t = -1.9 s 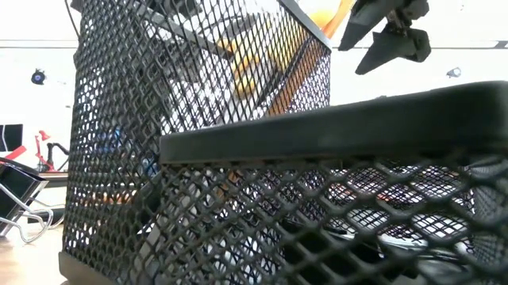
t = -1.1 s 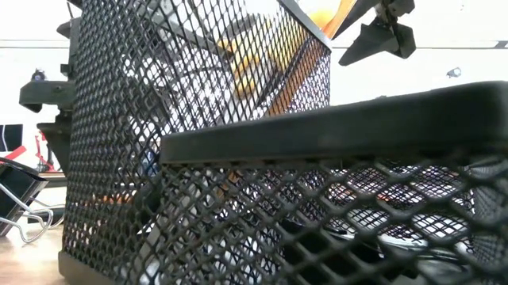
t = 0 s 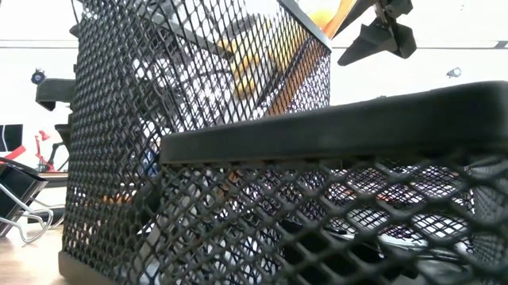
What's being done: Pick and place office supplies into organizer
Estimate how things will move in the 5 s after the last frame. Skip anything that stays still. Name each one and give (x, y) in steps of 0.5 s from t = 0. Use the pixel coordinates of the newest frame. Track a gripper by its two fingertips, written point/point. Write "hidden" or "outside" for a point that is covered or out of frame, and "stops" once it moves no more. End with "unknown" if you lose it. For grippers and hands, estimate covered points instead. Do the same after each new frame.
orange and grey pen: (119, 198) (119, 198) (119, 198) (119, 198) (119, 198) (119, 198) (119, 198) (119, 198) (119, 198) (121, 188) (125, 163)
robot's left gripper: (92, 220)/(81, 222) (143, 200)/(138, 202) (179, 180)/(175, 176) (180, 156)/(180, 152) (169, 176)/(167, 172) (152, 200)/(149, 199) (150, 238)/(149, 241) (146, 247)/(143, 253) (145, 250)/(145, 251) (155, 220)/(155, 220) (165, 182)/(165, 182)
robot's right gripper: (321, 46)/(337, 67) (321, 48)/(336, 67) (321, 48)/(338, 68) (321, 51)/(338, 74) (322, 85)/(341, 109) (310, 72)/(327, 100) (306, 73)/(324, 100) stops

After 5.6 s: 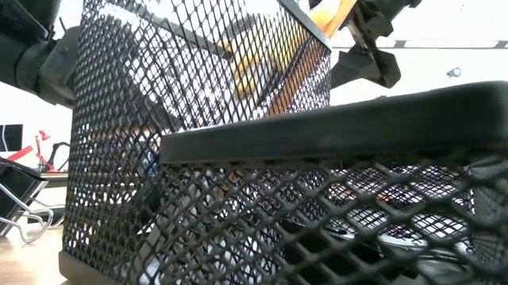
orange and grey pen: (131, 132) (160, 90) (169, 51) (175, 36) (180, 35) (181, 35) hidden hidden hidden hidden hidden
robot's left gripper: (176, 124)/(176, 124) (187, 82)/(187, 82) (187, 48)/(187, 48) (197, 26)/(197, 25) (197, 31)/(197, 31) (197, 31)/(197, 31) (197, 31)/(197, 31) (194, 20)/(194, 20) (195, 16)/(195, 7) (197, 23)/(197, 5) (196, 26)/(196, 9)
robot's right gripper: (291, 68)/(311, 93) (255, 17)/(274, 52) outside/(256, 29) (229, 12)/(244, 46) (206, 4)/(219, 36) (212, 18)/(216, 27) (217, 8)/(218, 9) outside outside outside outside

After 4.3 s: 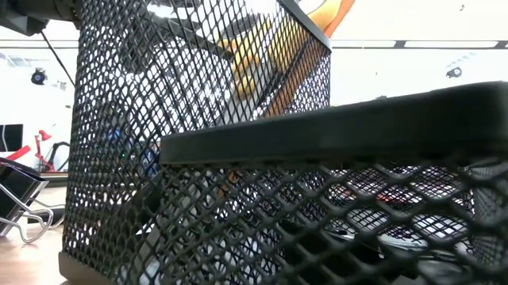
robot's left gripper: (197, 23)/(197, 5) (196, 27)/(196, 9) (197, 31)/(198, 15) (198, 43)/(199, 27) (201, 21)/(201, 2) (204, 9)/outside (209, 11)/outside (210, 14)/outside (211, 25)/(211, 7) stops

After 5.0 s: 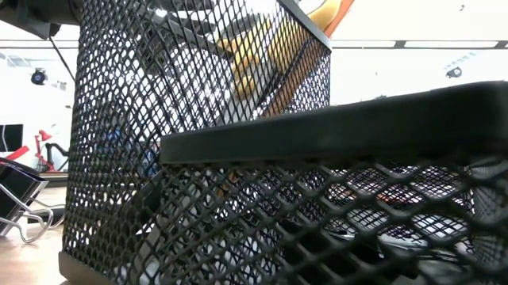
robot's left gripper: (212, 25)/(211, 7) (214, 22)/(213, 4) (214, 23)/(213, 4) (213, 25)/(212, 7) (213, 24)/(212, 6) (214, 19)/(213, 1) outside outside outside outside outside

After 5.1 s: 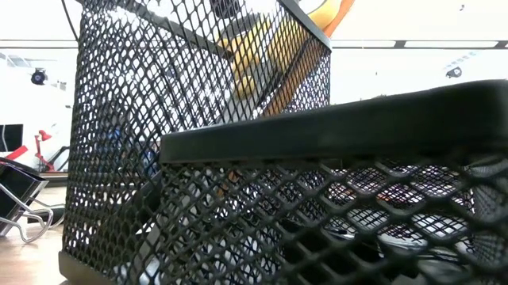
orange and grey pen: hidden hidden hidden hidden hidden (177, 95) (180, 100) (184, 112) (188, 135) (183, 136) (183, 136)
robot's right gripper: outside outside outside outside outside outside outside outside outside outside (394, 90)/(407, 94)

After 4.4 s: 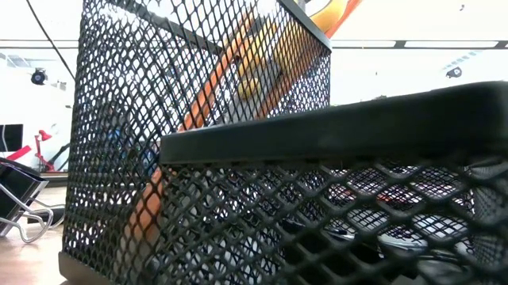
wooden pencil: hidden hidden hidden hidden hidden hidden hidden hidden (361, 187) (341, 133) (324, 63)
robot's right gripper: outside (391, 58)/(403, 63) (349, 125)/(361, 132) (342, 140)/(353, 146) (337, 170)/(349, 174) (336, 182)/(347, 184) (341, 198)/(351, 198) (345, 201)/(346, 202) (346, 182)/(347, 182) (329, 127)/(329, 127) (305, 45)/(305, 45)

